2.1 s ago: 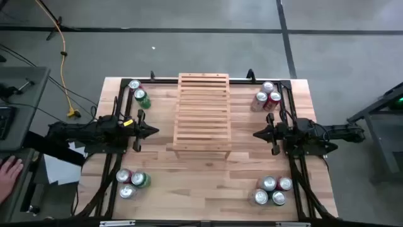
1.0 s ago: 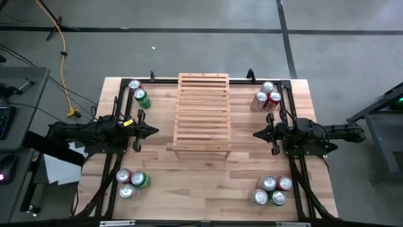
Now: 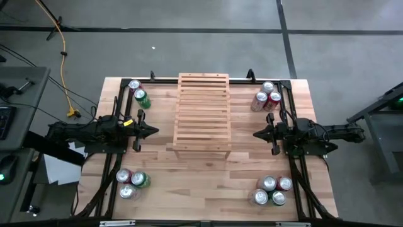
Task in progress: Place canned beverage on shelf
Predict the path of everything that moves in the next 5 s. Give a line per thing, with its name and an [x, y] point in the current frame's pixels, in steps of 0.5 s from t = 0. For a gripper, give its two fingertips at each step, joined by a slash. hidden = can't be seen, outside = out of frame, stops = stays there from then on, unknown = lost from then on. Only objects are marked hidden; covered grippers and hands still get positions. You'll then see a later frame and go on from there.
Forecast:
robot's left gripper: [159, 130]/[159, 131] [135, 98]/[135, 98] [141, 85]/[141, 85] [139, 85]/[139, 85] [133, 83]/[140, 83] [127, 90]/[141, 88] [133, 96]/[144, 92] [133, 97]/[144, 92] [138, 97]/[149, 93] stops

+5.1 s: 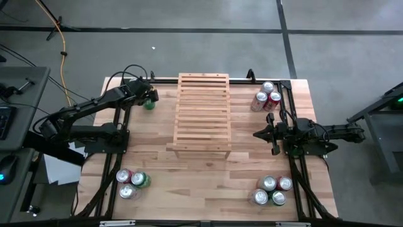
green Sprite can: [147, 100] [147, 100] [147, 100] [150, 102] [161, 81] [183, 71] [186, 73] stops
robot's left gripper: [139, 99]/[153, 96] [138, 100]/[152, 96] [139, 97]/[152, 94] [144, 97]/[154, 94] [154, 72]/[164, 74] [183, 63]/[187, 74] [187, 66]/[190, 76] [186, 63]/[190, 73] [185, 62]/[190, 72] [187, 64]/[192, 74] [187, 65]/[191, 75]

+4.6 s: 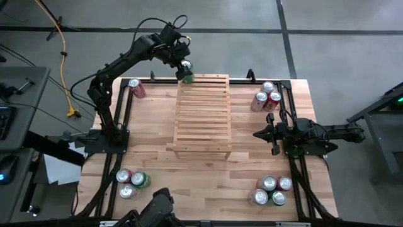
robot's left gripper: [187, 64]/[191, 74] [187, 65]/[191, 75] [186, 64]/[191, 76] [184, 61]/[189, 74] [171, 52]/[178, 65] [167, 73]/[171, 84] [162, 70]/[166, 80] stops
robot's right gripper: [253, 135]/[253, 135] [253, 135]/[253, 135] [253, 135]/[253, 135] [253, 135]/[253, 135] [253, 135]/[253, 135] [258, 126]/[258, 126] [282, 93]/[282, 93] [254, 78]/[254, 78] [236, 99]/[237, 97] [257, 141]/[266, 129] [273, 184]/[284, 171]

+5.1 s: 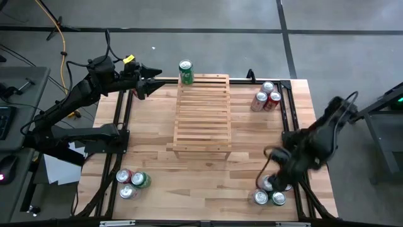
green Sprite can: [276, 197] [276, 197] [276, 197] hidden hidden hidden [269, 214] [216, 144] [200, 123] [194, 117] [192, 116]
robot's left gripper: [162, 72]/[166, 81] [162, 72]/[165, 81] [162, 72]/[165, 81] [162, 71]/[165, 80] [162, 71]/[165, 80] [162, 71]/[165, 80] [163, 72]/[165, 83] [173, 93]/[170, 108] [186, 105]/[181, 127] [200, 108]/[196, 130] [198, 109]/[196, 125]
robot's right gripper: [274, 190]/[288, 179] [270, 214]/[289, 209] [272, 203]/[292, 198] [270, 203]/[288, 199] [268, 199]/[287, 195] [271, 201]/[285, 198] [265, 214]/[277, 205] [215, 147]/[225, 136] [201, 125]/[209, 112] [195, 121]/[202, 107] [194, 121]/[201, 107]

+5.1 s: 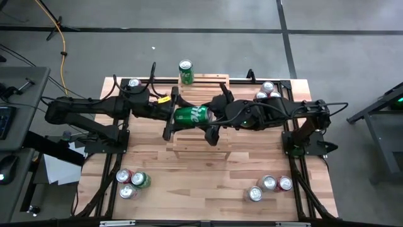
green Sprite can: [192, 115] [181, 105] [180, 105] [183, 105] [184, 104] [201, 101] [214, 89] [207, 78] [204, 76] stops
robot's left gripper: [198, 108]/[196, 124] [181, 97]/[182, 112] [185, 100]/[183, 111] [190, 101]/[189, 114] [187, 93]/[187, 107] [180, 90]/[182, 108] [162, 68]/[169, 80] [163, 67]/[169, 77] [160, 60]/[166, 72] stops
robot's right gripper: [194, 122]/[201, 106] [210, 126]/[220, 109] [185, 122]/[197, 108] [180, 102]/[188, 90] [181, 97]/[188, 88] [205, 90]/[214, 81] [206, 84]/[213, 75] [199, 74]/[206, 65] [196, 68]/[204, 59] [196, 72]/[204, 63] [195, 73]/[204, 63]

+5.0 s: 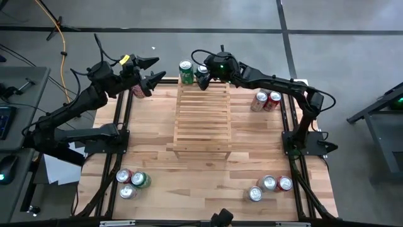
robot's left gripper: [159, 59]/[166, 71] [159, 59]/[166, 71] [159, 59]/[166, 71] [159, 58]/[165, 70] [159, 58]/[165, 70] [167, 72]/[168, 83] [171, 90]/[172, 101] [170, 89]/[172, 104] [171, 89]/[172, 103] [171, 92]/[172, 101] [170, 95]/[170, 95]
robot's right gripper: [195, 73]/[204, 63] [193, 70]/[202, 61] [203, 69]/[211, 60] [208, 77]/[208, 76] [208, 76]/[208, 76] [220, 78]/[220, 78] [228, 84]/[228, 84] [228, 93]/[228, 93] [230, 97]/[230, 97] stops

